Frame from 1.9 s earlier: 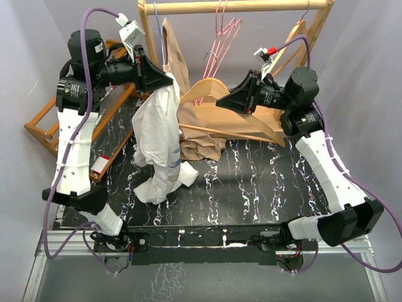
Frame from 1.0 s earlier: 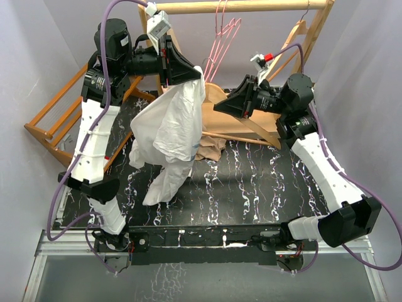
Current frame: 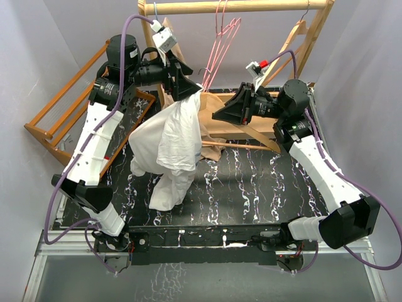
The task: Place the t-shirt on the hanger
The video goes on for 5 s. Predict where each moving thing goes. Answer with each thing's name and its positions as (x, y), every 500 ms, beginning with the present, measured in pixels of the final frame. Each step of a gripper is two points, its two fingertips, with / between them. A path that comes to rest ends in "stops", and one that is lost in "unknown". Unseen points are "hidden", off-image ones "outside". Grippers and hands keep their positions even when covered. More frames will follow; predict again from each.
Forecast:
white t-shirt with blue print: (170, 147) (158, 180) (155, 185) (153, 189) stops
wooden hanger: (206, 121) (205, 122) (220, 134) (236, 145) (256, 131) (261, 128) (265, 128) (266, 124) (260, 110) (256, 91) (255, 76)
robot's left gripper: (194, 72)/(203, 89) (166, 60)/(179, 77) (153, 95)/(167, 108) (150, 84)/(166, 95) (150, 74)/(168, 83) (153, 76)/(171, 84) (157, 75)/(174, 83) (160, 76)/(176, 84) (161, 78)/(176, 86) stops
robot's right gripper: (212, 114)/(212, 112) (212, 115)/(212, 114) (217, 133)/(218, 132) (234, 139)/(236, 138) (253, 121)/(256, 120) (256, 117)/(259, 116) (270, 126)/(273, 126) (263, 114)/(267, 114) (255, 99)/(259, 99) (254, 78)/(257, 78) (257, 62)/(260, 63)

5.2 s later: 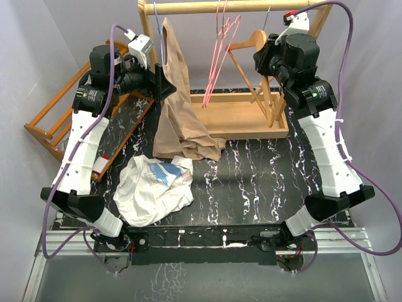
white t-shirt with blue print: (153, 189) (153, 189) (153, 189) (153, 189) (153, 189) (153, 189) (153, 189) (153, 189) (153, 189) (157, 174) (159, 165)
wooden hanger: (255, 69) (253, 57) (248, 54) (250, 53) stops
robot's left gripper: (161, 80)/(176, 88) (162, 80)/(177, 88) (163, 81)/(177, 89) (154, 95)/(170, 105) (131, 121)/(146, 126) (127, 152)/(140, 156) (130, 160)/(143, 160) (135, 168)/(147, 165) (141, 163)/(144, 162) (143, 135)/(144, 135) (148, 122)/(149, 123)
robot's right gripper: (257, 54)/(260, 55) (253, 45)/(257, 45) (249, 45)/(252, 45) (248, 66)/(265, 66) (256, 87)/(278, 87) (257, 98)/(279, 99) (257, 100)/(279, 101) (256, 102)/(277, 102) (255, 102)/(277, 102) (254, 103)/(275, 103) (248, 103)/(269, 102)

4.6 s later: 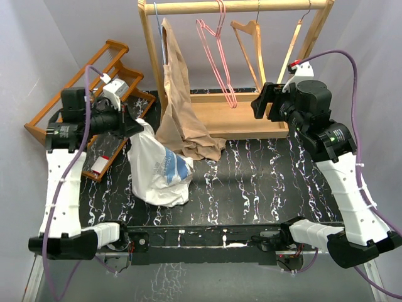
white t-shirt with blue print: (158, 169) (160, 163) (178, 165) (183, 165) (187, 165) (192, 166) (200, 170) (208, 175) (212, 178) (221, 183) (227, 184)
robot's left gripper: (143, 127)/(144, 127) (151, 120)/(151, 121) (197, 124)/(197, 125) (210, 119)/(210, 120) (212, 119)/(213, 120) (214, 118)/(214, 119) (197, 109)/(205, 121) (199, 146)/(205, 157) (211, 147)/(216, 160) (228, 151)/(227, 162) (245, 160)/(240, 169)
robot's right gripper: (253, 103)/(274, 102) (244, 103)/(265, 100) (226, 101)/(240, 90) (223, 117)/(233, 103) (206, 127)/(214, 111) (209, 122)/(210, 120) (231, 133)/(232, 132) (239, 141)/(241, 140) (245, 146)/(246, 145) (254, 152)/(256, 151) (259, 152)/(260, 152)

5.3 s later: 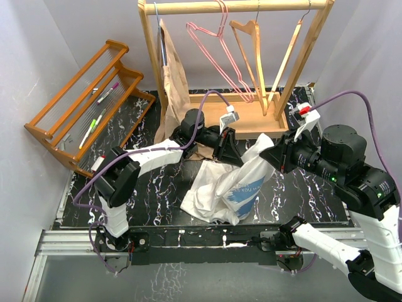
white t-shirt with blue print: (227, 185) (225, 172) (228, 161) (231, 162) (228, 171) (227, 174) (227, 177) (228, 181) stops
robot's left gripper: (244, 165)/(244, 166) (218, 125)/(218, 126) (212, 134)/(212, 136) (215, 123)/(215, 125) (217, 134)/(217, 136) (218, 142)/(218, 144) (219, 145)/(219, 147) (220, 151)/(219, 153) (213, 162)/(215, 178) (209, 158)/(219, 168) (213, 175)/(222, 182)
robot's right gripper: (259, 152)/(261, 151) (263, 151)/(265, 151) (268, 121)/(270, 121) (260, 142)/(262, 142) (249, 151)/(264, 148) (240, 151)/(257, 148) (239, 146)/(257, 144) (248, 150)/(249, 150) (257, 162)/(259, 162) stops

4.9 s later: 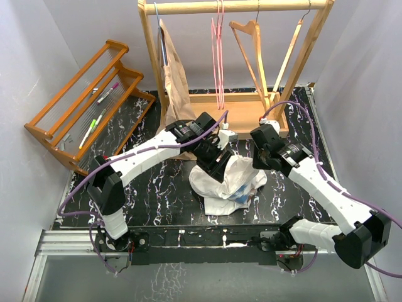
white t-shirt with blue print: (227, 184) (228, 184) (228, 184) (228, 184) (229, 184) (230, 184) (230, 184) (231, 184) (230, 182) (226, 171) (231, 155)
robot's left gripper: (214, 174)/(222, 181) (213, 176)/(222, 183) (215, 181)/(223, 189) (213, 170)/(221, 186) (209, 173)/(210, 192) (215, 177)/(214, 193) (218, 189)/(217, 197) (214, 187)/(214, 195) (211, 186)/(211, 187) (207, 129)/(208, 131) (215, 105)/(216, 106)
robot's right gripper: (256, 163)/(258, 163) (254, 155)/(256, 155) (254, 154)/(256, 154) (255, 154)/(257, 154) (255, 154)/(257, 155) (255, 154)/(257, 154) (255, 154)/(257, 155) (255, 154)/(257, 155) (257, 155)/(258, 155) (266, 148)/(268, 148) (276, 105)/(278, 105)

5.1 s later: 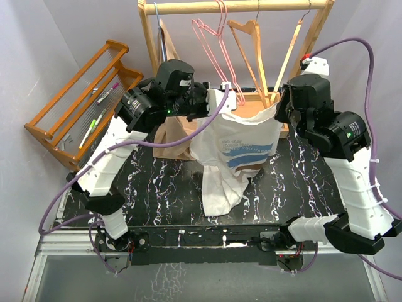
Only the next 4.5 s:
white t-shirt with blue print: (233, 151) (225, 162) (218, 171) stops
robot's left gripper: (213, 104)/(213, 106) (192, 120)/(193, 122) (200, 134)/(200, 136) (210, 138)/(211, 139) (201, 140)/(201, 142) (202, 140)/(202, 142) (204, 138)/(204, 139) stops
robot's right gripper: (279, 105)/(281, 106) (268, 146)/(270, 146) (265, 147)/(267, 147) (257, 135)/(268, 136) (243, 97)/(263, 98) (231, 72)/(249, 71) (232, 58)/(248, 57) (229, 54)/(244, 53) (225, 56)/(240, 54) (226, 56)/(239, 55)

